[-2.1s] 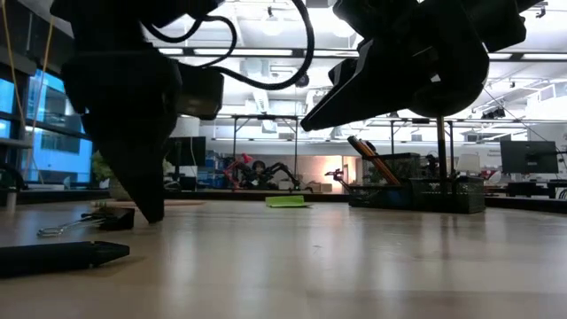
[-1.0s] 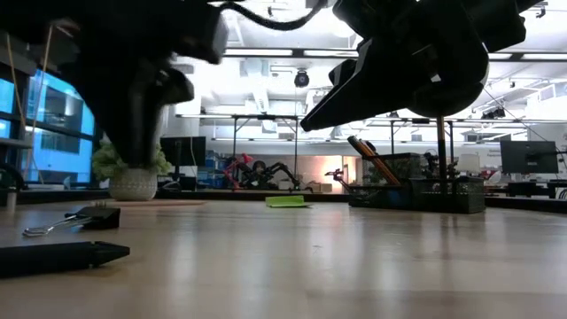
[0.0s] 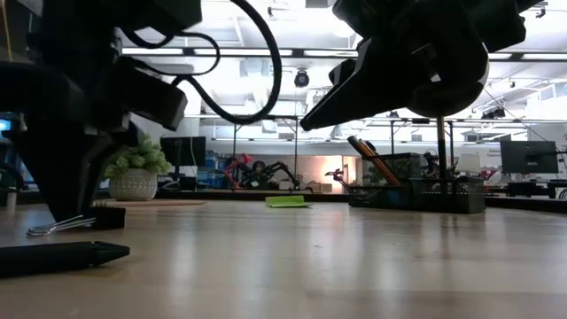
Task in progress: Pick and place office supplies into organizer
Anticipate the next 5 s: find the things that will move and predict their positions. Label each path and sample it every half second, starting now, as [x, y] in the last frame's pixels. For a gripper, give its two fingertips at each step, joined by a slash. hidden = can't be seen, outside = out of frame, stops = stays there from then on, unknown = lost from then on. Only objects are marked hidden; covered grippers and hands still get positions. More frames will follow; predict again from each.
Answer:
black binder clip: [82, 221] [112, 222] [141, 223] [165, 223] [165, 223] [165, 223] [165, 223] [165, 223] hidden hidden hidden
robot's left gripper: [93, 228]/[86, 232] [198, 202]/[195, 205] [136, 174]/[129, 178] [134, 142]/[126, 141] [147, 134]/[138, 130] [168, 112]/[160, 107] [177, 107]/[171, 102] [180, 106]/[174, 101] [176, 107]/[169, 102] stops
robot's right gripper: [308, 123]/[301, 126] [309, 124]/[302, 127] [291, 153]/[283, 156] [189, 207]/[207, 193] [155, 202]/[188, 201] [162, 209]/[195, 206] [163, 239]/[198, 226] [170, 238]/[195, 229] [217, 222]/[229, 212] [366, 126]/[369, 115] [405, 154]/[410, 143]

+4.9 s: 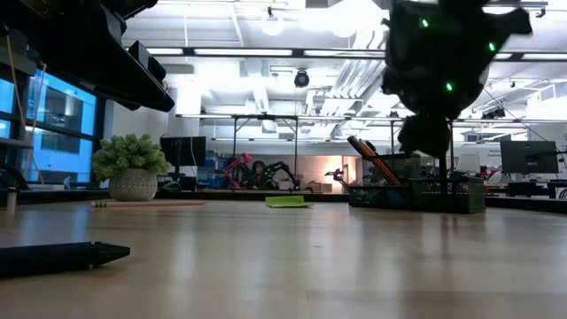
black pen: [53, 258] [53, 258] [53, 258] [53, 258] [53, 258] [53, 258] [53, 258] [54, 258] [58, 261] [61, 263] [114, 236]
robot's left gripper: [175, 108]/[168, 103] [176, 106]/[170, 101] [176, 106]/[170, 101] [156, 96]/[145, 87] outside outside outside outside outside outside [192, 188]/[191, 189]
robot's right gripper: [406, 150]/[410, 140] [394, 162]/[399, 156] [385, 165]/[393, 156] [381, 177]/[386, 174] [358, 112]/[355, 117] [361, 111]/[359, 116] [365, 113]/[363, 117] [364, 112]/[362, 116] [363, 111]/[362, 115] [364, 111]/[362, 116] [376, 104]/[370, 112]

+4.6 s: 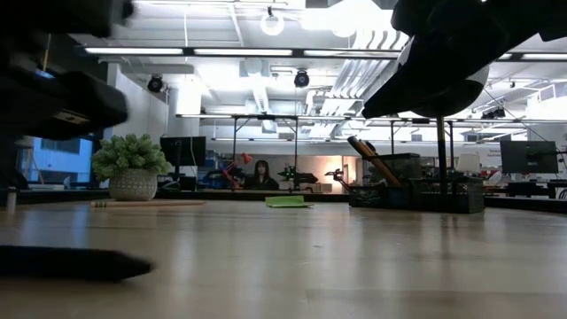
black pen: [62, 263] [127, 229] [193, 195] [258, 160] [298, 146] [314, 147] [319, 146] [320, 145] [321, 144] [323, 143] [348, 128]
robot's left gripper: [22, 271]/[8, 276] [213, 179]/[213, 180] [243, 164]/[243, 165] [247, 164]/[245, 165] [289, 151]/[288, 152] [300, 147]/[299, 148] [306, 143]/[305, 144] [308, 139]/[308, 140] [309, 139]/[308, 140] [309, 139]/[309, 140] [291, 77]/[290, 76]
robot's right gripper: [365, 109]/[362, 115] [385, 103]/[377, 113] [383, 110]/[374, 120] [339, 116]/[332, 128] [327, 110]/[321, 117] [337, 139]/[330, 142] [344, 140]/[337, 146] [359, 179]/[350, 181] [353, 176]/[347, 177] [349, 177]/[348, 177] [360, 155]/[359, 155]

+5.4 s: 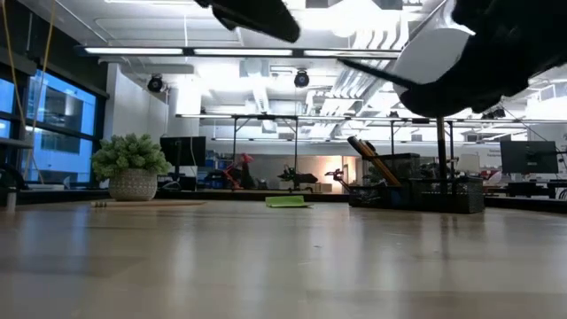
black pen: [399, 81] [408, 49] [416, 31] [425, 22] [424, 23] [421, 32] [409, 35] [398, 36] [391, 40] [384, 52] [382, 58]
robot's left gripper: [298, 35]/[298, 32] outside outside outside outside outside outside outside outside [341, 7]/[341, 7] [340, 15]/[340, 15]
robot's right gripper: [411, 110]/[411, 111] [420, 73]/[419, 74] [413, 56]/[412, 58] [412, 33]/[410, 35] [410, 35]/[408, 38] [410, 47]/[408, 50] [401, 52]/[398, 57] [400, 53]/[394, 62] [402, 58]/[397, 66] [386, 56]/[380, 65] [378, 53]/[373, 62]

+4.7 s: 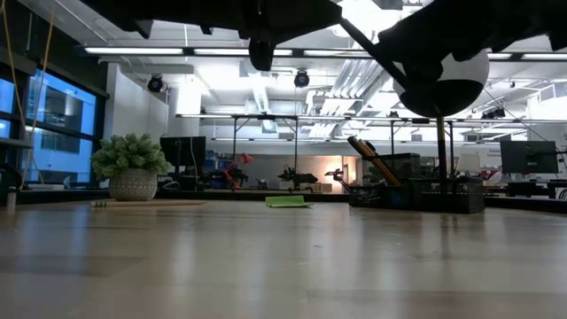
black pen: [382, 58] [382, 58] [380, 74] [379, 89] [387, 90] [381, 118] [378, 140] [385, 161] [392, 168] stops
robot's left gripper: [340, 17]/[340, 17] [340, 14]/[340, 14] [340, 19]/[340, 19] [318, 42]/[322, 32] [306, 33]/[309, 21] [310, 47]/[311, 34] [290, 63]/[289, 50] [271, 100]/[270, 90] [233, 168]/[238, 168] [231, 172]/[235, 172] [190, 165]/[194, 167]
robot's right gripper: [377, 38]/[372, 48] [377, 52]/[371, 61] [362, 64]/[359, 70] [360, 81]/[360, 81] [372, 83]/[373, 83] [369, 111]/[370, 111] [368, 129]/[370, 129] [374, 142]/[380, 142] [361, 110]/[367, 112] [359, 94]/[359, 99] [344, 113]/[343, 119]

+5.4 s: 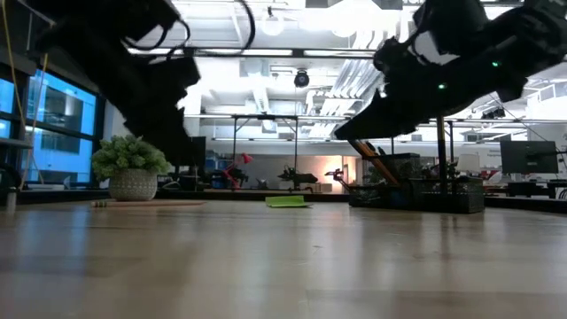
green sticky note pad: [288, 202] [288, 202] [288, 202] [288, 202] [288, 202] [289, 201] [298, 190] [326, 158] [370, 153] [425, 167] [444, 178]
robot's left gripper: [197, 163]/[200, 164] [232, 116]/[236, 115] [244, 114]/[245, 112] [245, 112]/[244, 110] [242, 113]/[241, 110] [228, 135]/[227, 132] [221, 147]/[220, 145] [222, 145]/[222, 144] [222, 146]/[221, 143] [224, 142]/[223, 139] [225, 141]/[224, 138]
robot's right gripper: [334, 135]/[336, 137] [300, 151]/[302, 147] [293, 174]/[294, 173] [303, 188]/[303, 187] [303, 202]/[302, 201] [296, 199]/[296, 198] [302, 198]/[302, 198] [324, 151]/[324, 151] [402, 134]/[402, 134] [462, 158]/[462, 158] [462, 164]/[462, 164]

